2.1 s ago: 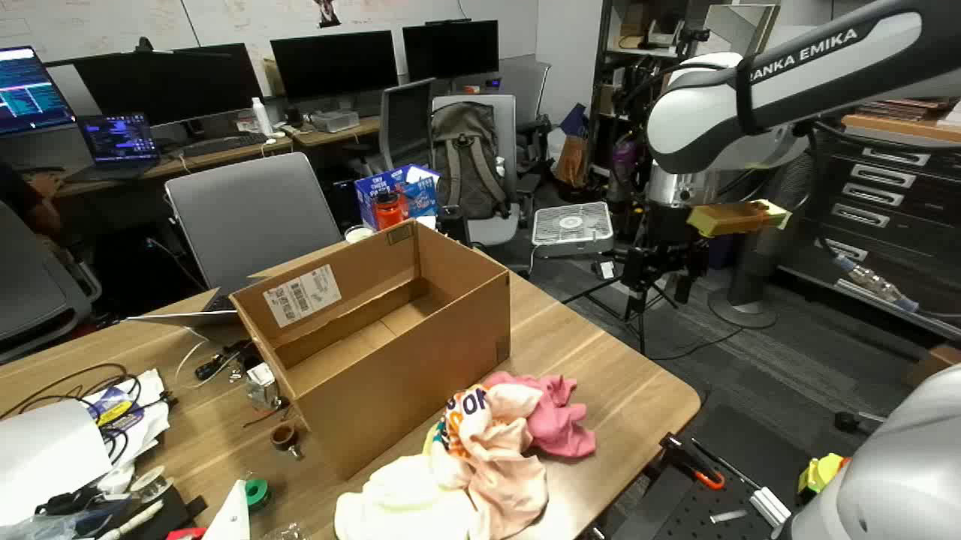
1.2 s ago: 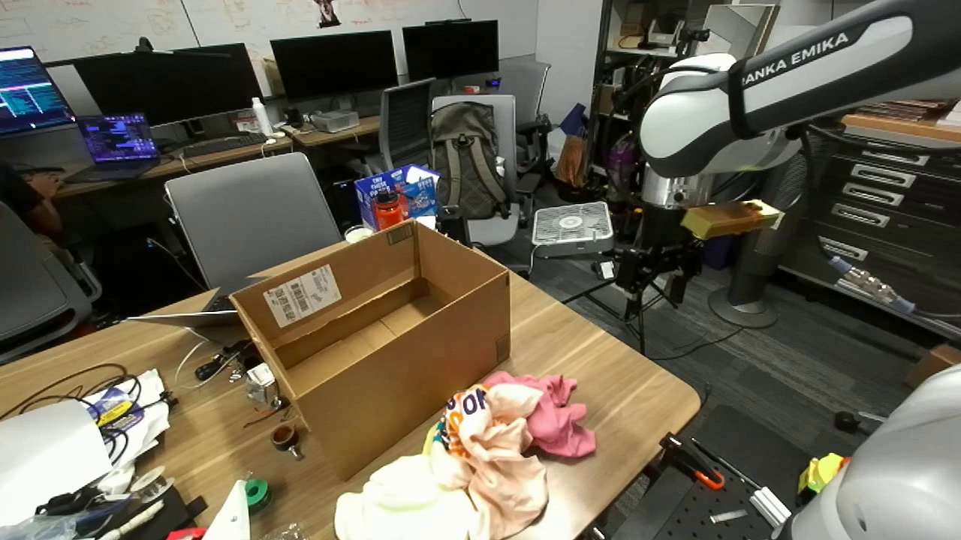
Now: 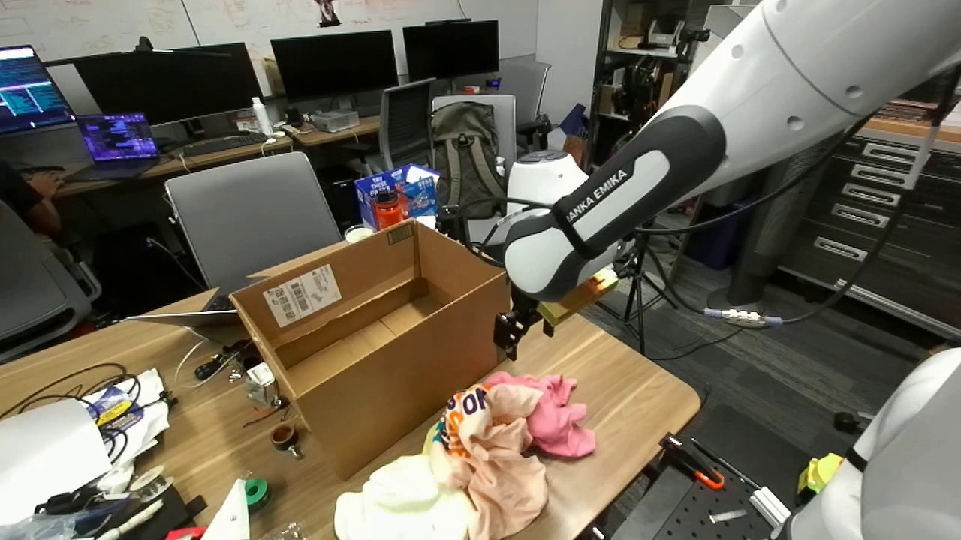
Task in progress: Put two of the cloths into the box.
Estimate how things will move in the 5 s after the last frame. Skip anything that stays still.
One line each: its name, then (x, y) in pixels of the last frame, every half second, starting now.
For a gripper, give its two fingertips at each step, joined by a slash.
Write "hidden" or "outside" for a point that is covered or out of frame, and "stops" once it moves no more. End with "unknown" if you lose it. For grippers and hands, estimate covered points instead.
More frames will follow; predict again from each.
gripper: (546, 334)/(513, 356) (532, 332)/(498, 353) (530, 355)/(498, 378) (517, 364)/(485, 390) (513, 371)/(481, 397) (516, 390)/(487, 419) (521, 406)/(495, 437) (520, 407)/(494, 438) (505, 399)/(481, 430) (509, 408)/(486, 439) (516, 416)/(493, 445)

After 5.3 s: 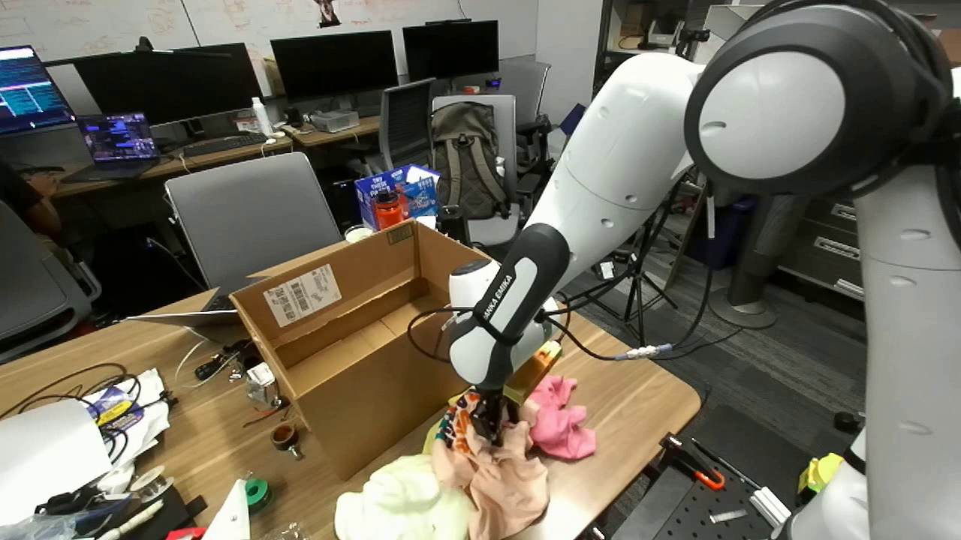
peach printed shirt: (493, 465) (490, 456) (488, 446) (482, 427) (476, 368) (465, 317) (448, 275) (431, 233) (402, 201) (409, 201) (407, 254)
gripper: (513, 422)/(497, 443) (500, 419)/(498, 422) (489, 387)/(488, 388) (477, 351)/(476, 352) (468, 295)/(467, 296) (460, 231)/(459, 232) (444, 187)/(443, 188) (417, 146)/(416, 146) (396, 113)/(394, 113) (397, 114)/(395, 115) (400, 140)/(398, 141)

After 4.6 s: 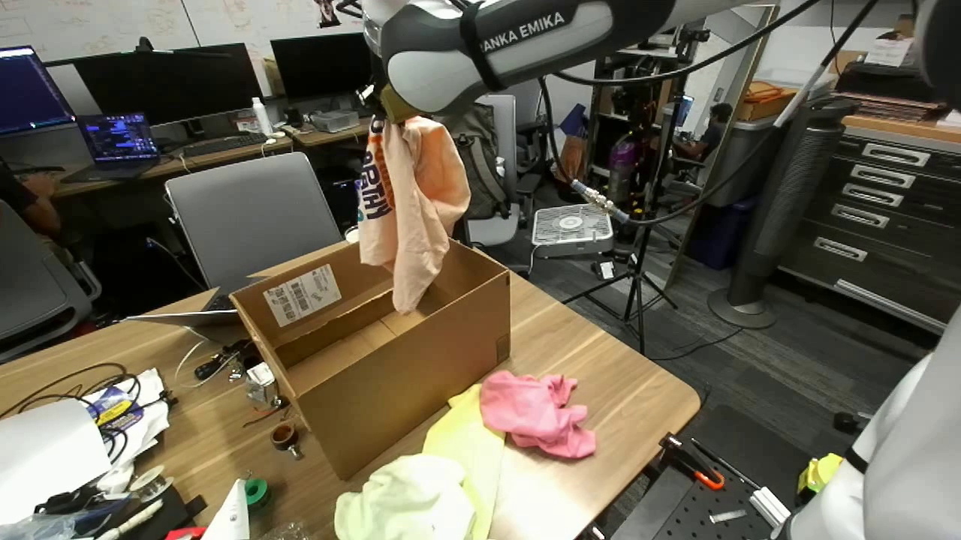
peach printed shirt: (411, 202) (406, 267) (401, 322) stops
gripper: (399, 122)/(398, 122) (399, 141)/(397, 142) (418, 136)/(391, 146) (448, 147)/(407, 166) (467, 170)/(426, 192) (489, 196)/(451, 222) (513, 231)/(480, 260) (529, 274)/(503, 306) (523, 311)/(501, 347) (508, 337)/(489, 376) (492, 361)/(470, 402)

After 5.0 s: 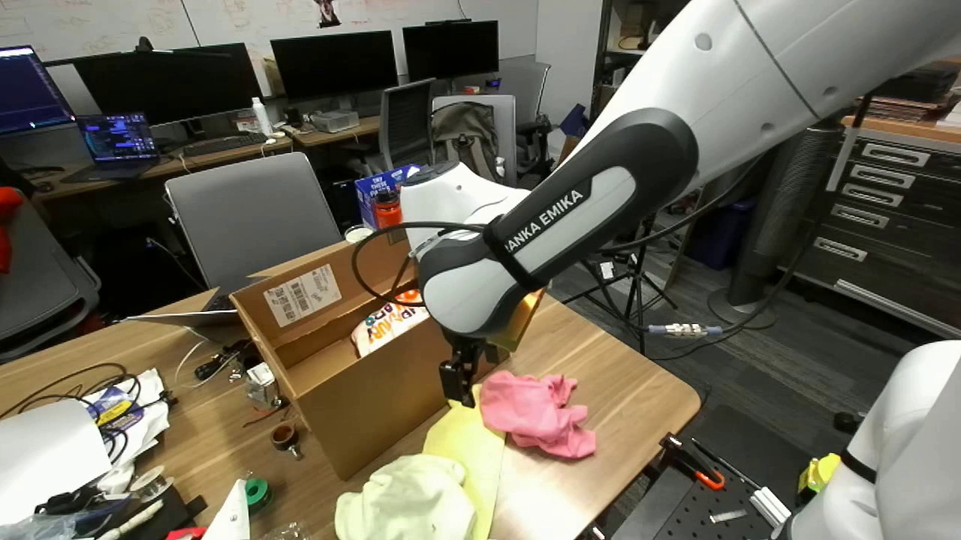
gripper: (492, 361)/(470, 402) (482, 390)/(458, 432) (470, 417)/(447, 461) (449, 436)/(427, 482) (439, 440)/(416, 487) (436, 457)/(414, 505) (438, 473)/(416, 523) (433, 478)/(412, 529) (440, 469)/(418, 516) (445, 468)/(423, 513) (454, 472)/(433, 517)

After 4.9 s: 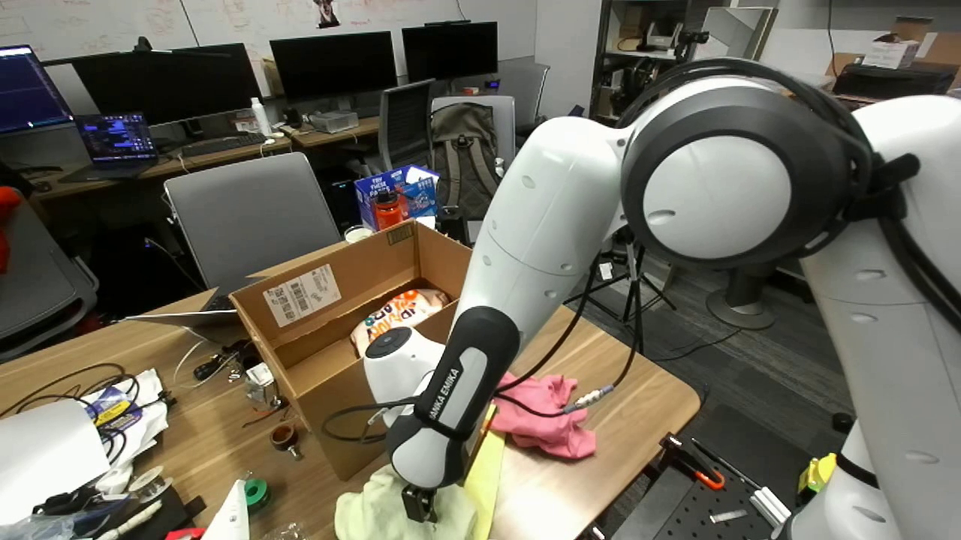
pale green cloth: (405, 505) (406, 506) (407, 507) (403, 501) (400, 479) (400, 451) (389, 403) (381, 340) (372, 278) (362, 243) (362, 226)
gripper: (454, 472)/(432, 516) (453, 482)/(438, 512) (446, 494)/(444, 499) (436, 475)/(434, 479) (420, 433)/(417, 436) (406, 402)/(404, 405) (382, 347)/(379, 350) (372, 274)/(368, 277) (363, 206)/(359, 209) (357, 173)/(353, 175) (360, 164)/(356, 167)

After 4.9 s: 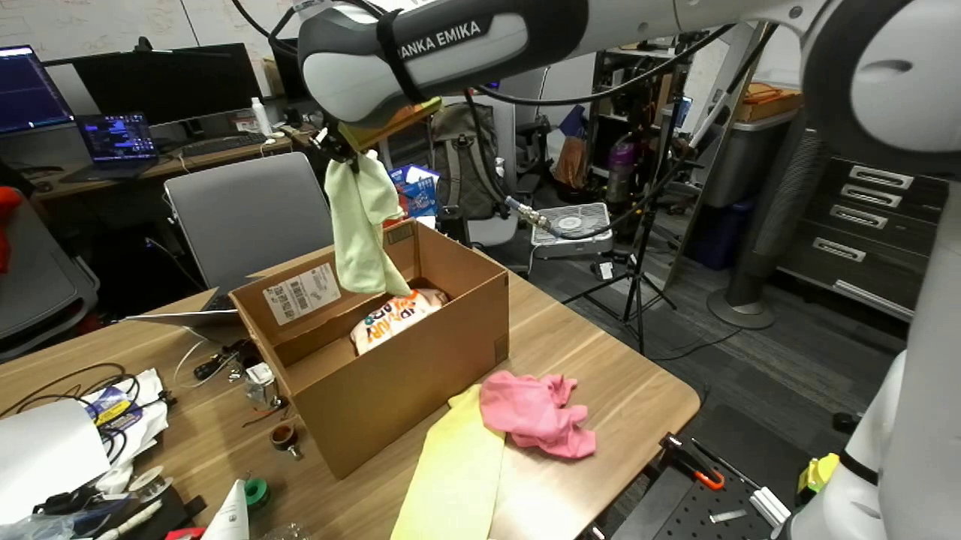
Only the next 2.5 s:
pale green cloth: (362, 226) (362, 226) (374, 259) (387, 294) (396, 320) (396, 320)
gripper: (360, 165)/(356, 167) (363, 166)/(359, 168) (377, 156)/(349, 172) (393, 155)/(354, 178) (416, 157)/(379, 182) (449, 158)/(411, 184)

